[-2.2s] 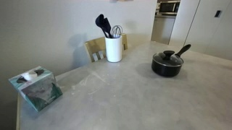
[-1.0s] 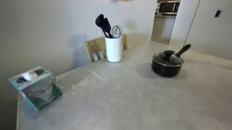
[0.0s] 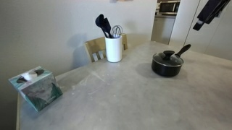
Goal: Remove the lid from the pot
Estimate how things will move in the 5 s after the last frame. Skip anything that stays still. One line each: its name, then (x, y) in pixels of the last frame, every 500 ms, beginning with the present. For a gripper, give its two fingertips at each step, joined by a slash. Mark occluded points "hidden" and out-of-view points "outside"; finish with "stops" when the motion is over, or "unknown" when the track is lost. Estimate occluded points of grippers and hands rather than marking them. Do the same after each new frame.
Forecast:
gripper: (205, 22)/(196, 28) (204, 23)/(199, 30) (192, 31)/(194, 36) (186, 35)/(188, 41) (181, 43)/(183, 49) (172, 50)/(175, 55) stops

